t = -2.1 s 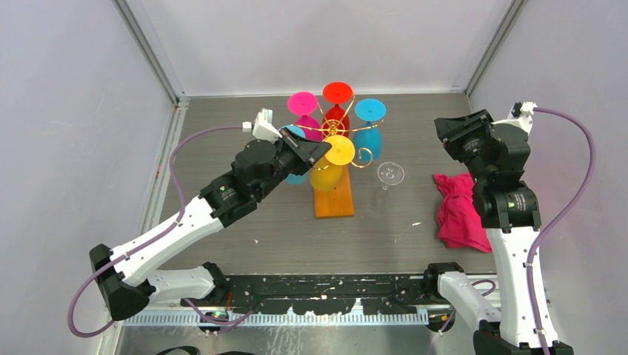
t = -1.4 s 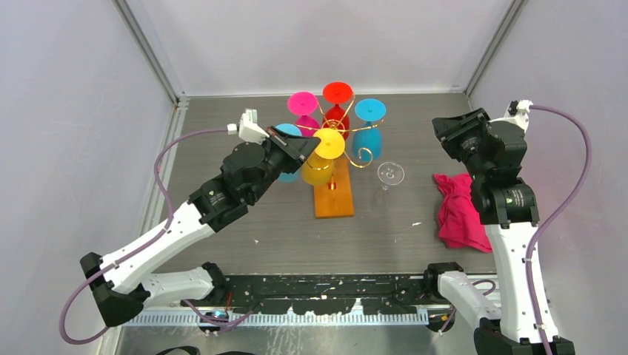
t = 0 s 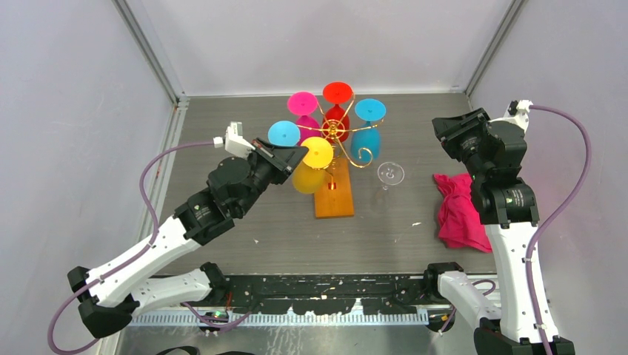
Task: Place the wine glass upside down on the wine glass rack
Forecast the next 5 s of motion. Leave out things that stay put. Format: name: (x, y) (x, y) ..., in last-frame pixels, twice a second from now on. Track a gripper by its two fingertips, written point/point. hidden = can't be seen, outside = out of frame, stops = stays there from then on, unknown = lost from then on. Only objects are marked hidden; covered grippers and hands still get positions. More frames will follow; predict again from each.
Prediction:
yellow plastic wine glass: (313, 167) (314, 169) (318, 174) (320, 178) (319, 180) (314, 180) (321, 181) (325, 176) (323, 169) (316, 184) (321, 179)
robot's left gripper: (305, 148)/(305, 148) (307, 150)/(307, 150) (313, 154)/(314, 154) (316, 156)/(318, 155) (314, 157)/(317, 153) (311, 159)/(316, 155) (312, 166)/(317, 163) (307, 176)/(313, 172) (302, 182)/(310, 178) (297, 184)/(304, 180) (292, 183)/(299, 180)

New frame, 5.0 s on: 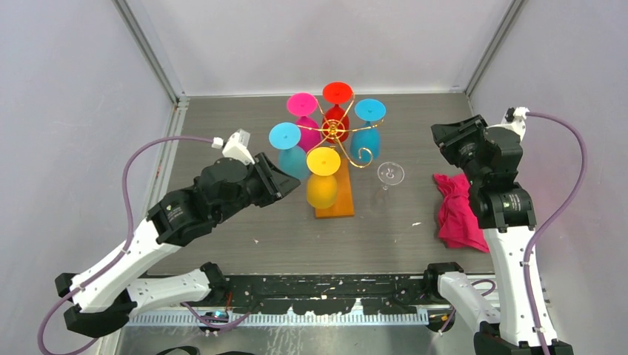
robot's left gripper: (290, 183)/(298, 180) (271, 185)/(279, 182) (261, 192)/(268, 189) (255, 191)/(262, 188) (251, 193)/(259, 190) (251, 193)/(258, 191) (251, 194)/(258, 191) (250, 194)/(258, 191) (249, 195)/(257, 192) stops
robot's right gripper: (435, 126)/(440, 133) (430, 148)/(436, 155) (422, 167)/(428, 173) (411, 171)/(416, 178) (406, 170)/(411, 177) (402, 170)/(407, 177) (399, 173)/(403, 180) (398, 172)/(402, 178) (396, 172)/(398, 176) stops

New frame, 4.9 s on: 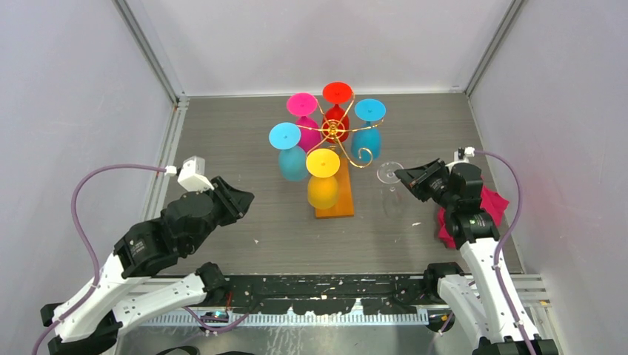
clear wine glass: (391, 190) (391, 171) (391, 156) (387, 152) (377, 154) (364, 157) (354, 164) (350, 169) (354, 174) (359, 178) (363, 177)
robot's right gripper: (397, 172)/(397, 173) (400, 150)/(401, 152) (402, 133)/(402, 135) (396, 130)/(397, 131) (387, 130)/(387, 132) (372, 134)/(373, 136) (363, 139)/(363, 140) (357, 145)/(358, 146) (364, 150)/(365, 150) (369, 154)/(370, 154) (370, 154)/(371, 155)

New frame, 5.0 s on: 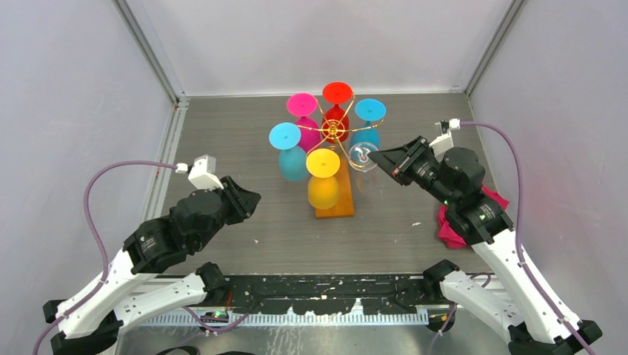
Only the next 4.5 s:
robot's left gripper: (252, 196)/(260, 194) (248, 197)/(256, 195) (247, 197)/(256, 195) (244, 195)/(253, 193) (230, 152)/(245, 151) (225, 102)/(238, 100) (221, 106)/(234, 103) (225, 129)/(241, 125) stops
robot's right gripper: (370, 154)/(371, 155) (369, 148)/(373, 152) (371, 150)/(379, 157) (383, 147)/(393, 154) (429, 117)/(446, 124) (449, 84)/(465, 92) (446, 87)/(465, 97) (434, 104)/(458, 118) (423, 101)/(448, 113) (417, 97)/(444, 106)

